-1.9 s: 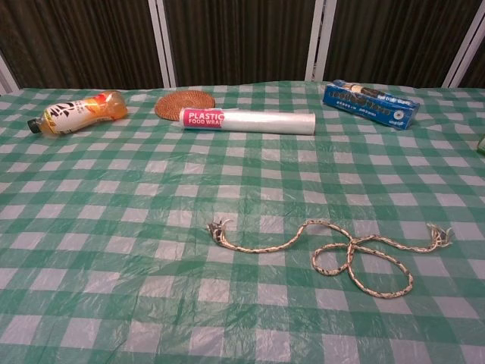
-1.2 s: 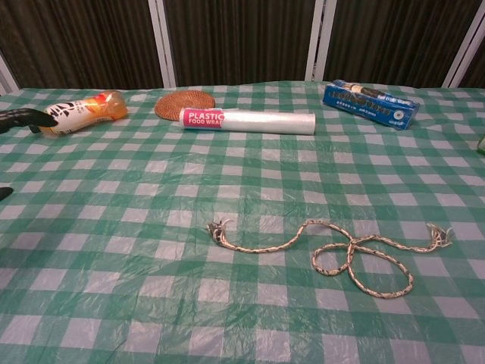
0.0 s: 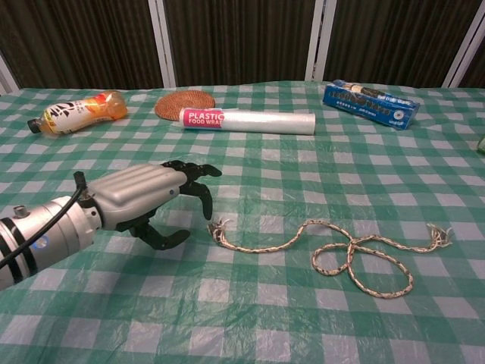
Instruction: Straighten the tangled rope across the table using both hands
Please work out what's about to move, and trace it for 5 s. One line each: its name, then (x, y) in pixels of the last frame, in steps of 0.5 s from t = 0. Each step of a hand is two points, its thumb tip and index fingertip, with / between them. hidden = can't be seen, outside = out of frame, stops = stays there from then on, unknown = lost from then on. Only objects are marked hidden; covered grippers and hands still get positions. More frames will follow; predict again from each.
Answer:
braided beige rope: (343, 251) (343, 251) (343, 251) (343, 251) (342, 251) (341, 251) (340, 250) (333, 250) (326, 250) stops
left robot hand: (188, 233)/(208, 218) (204, 236)/(223, 223) (212, 242)/(229, 231) (217, 245)/(227, 239) (216, 242)/(221, 239) (213, 239)/(216, 236) (208, 233)/(211, 230) (182, 226)/(186, 224) (163, 221)/(166, 218) (155, 217)/(158, 214) (155, 218)/(158, 215)
right robot hand: outside outside outside outside outside outside outside (478, 196)/(449, 149) (448, 221)/(419, 187) (445, 240)/(421, 217) (437, 249)/(421, 235)

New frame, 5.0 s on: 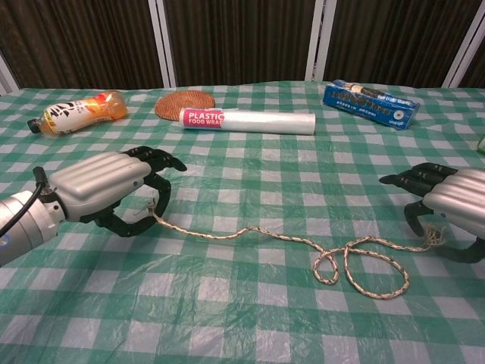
braided beige rope: (324, 249) (323, 249) (320, 248) (305, 237) (293, 221) (282, 206) (279, 214) (277, 209) (276, 218) (270, 214) (268, 213)
left robot hand: (155, 218)/(158, 215) (153, 216)/(156, 213) (142, 210)/(145, 207) (107, 198)/(110, 195) (76, 189)/(78, 186) (49, 192)/(52, 189) (43, 197)/(45, 194) (40, 199)/(43, 196) (41, 202)/(47, 193) (37, 197)/(56, 162) (14, 189)/(39, 140)
right robot hand: (437, 249)/(421, 235) (436, 246)/(433, 242) (447, 236)/(444, 232) (483, 207)/(483, 199) outside outside outside outside outside outside outside

